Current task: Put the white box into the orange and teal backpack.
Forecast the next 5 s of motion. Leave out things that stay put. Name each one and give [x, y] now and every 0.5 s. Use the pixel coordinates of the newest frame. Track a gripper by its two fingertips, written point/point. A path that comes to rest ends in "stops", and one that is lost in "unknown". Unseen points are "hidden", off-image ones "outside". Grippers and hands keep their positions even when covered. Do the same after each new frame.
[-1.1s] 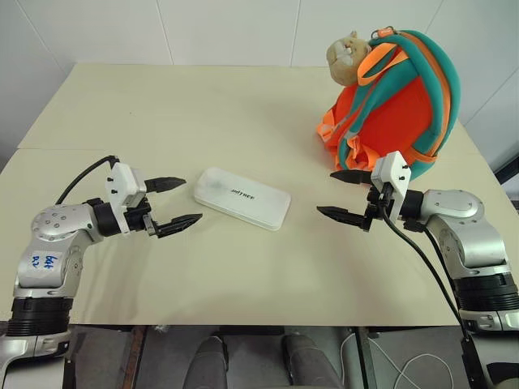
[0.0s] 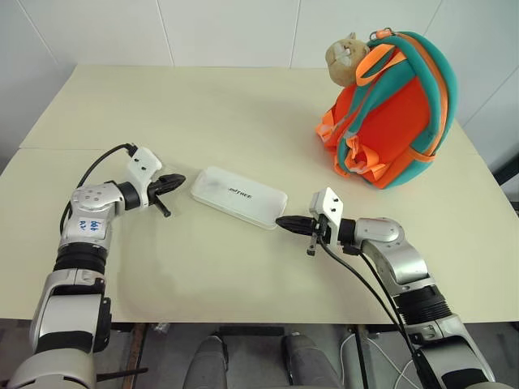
white box: [241, 198] [241, 198] [241, 196] [251, 196] [268, 198] [268, 198] [268, 198] [268, 199] [266, 201] [260, 204] [218, 199]
left gripper: [185, 177]/[185, 179] [196, 184]/[196, 187] [194, 185]/[194, 189] [205, 196]/[205, 199] [226, 216]/[226, 219] [194, 216]/[198, 222] [211, 203]/[214, 199] [228, 204]/[232, 194] [247, 207]/[251, 194] [245, 210]/[250, 203] [205, 211]/[208, 206]
right gripper: [276, 220]/[276, 222] [282, 222]/[282, 224] [282, 222]/[282, 224] [284, 220]/[284, 222] [294, 219]/[294, 221] [313, 215]/[311, 224] [326, 189]/[316, 214] [321, 192]/[311, 217] [312, 195]/[302, 222] [313, 196]/[303, 224] [346, 162]/[330, 180]

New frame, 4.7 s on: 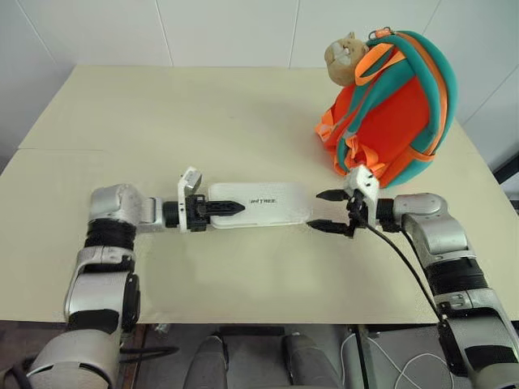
white box: [259, 205] [191, 194] [175, 182] [159, 169] [136, 147] [104, 113] [149, 165] hidden hidden hidden hidden
orange and teal backpack: [393, 112] [393, 112] [357, 135] [320, 158] [292, 176] [294, 174] [295, 176] [301, 178] stops
tan plush keychain: [348, 62] [348, 62] [306, 101] [264, 141] [232, 173] [238, 171] [242, 172] [252, 180] [250, 183] [251, 184] [254, 185]
left gripper: [242, 213]/[246, 207] [180, 210]/[182, 204] [167, 200]/[169, 194] [155, 191]/[155, 184] [133, 178]/[133, 169] [96, 165]/[94, 151] [135, 200]/[137, 191] [239, 187]/[241, 191] [257, 171]/[259, 181] [252, 168]/[254, 189] [248, 169]/[249, 202]
right gripper: [315, 195]/[306, 223] [366, 139]/[346, 151] [341, 171]/[328, 179] [317, 202]/[310, 208] [296, 227]/[295, 230] [293, 223]/[291, 226] stops

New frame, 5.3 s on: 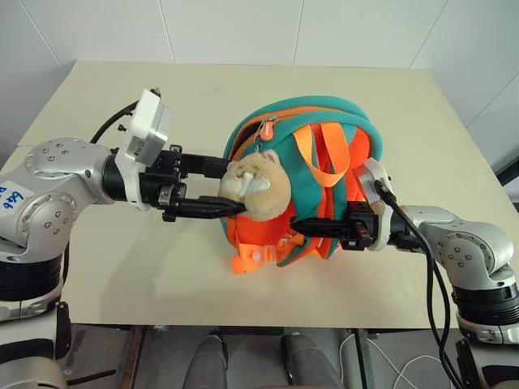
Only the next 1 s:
tan plush keychain: [256, 186] [226, 192] [197, 202]
left gripper: [246, 169]/[247, 209] [216, 183]/[217, 203] [187, 194]/[187, 207]

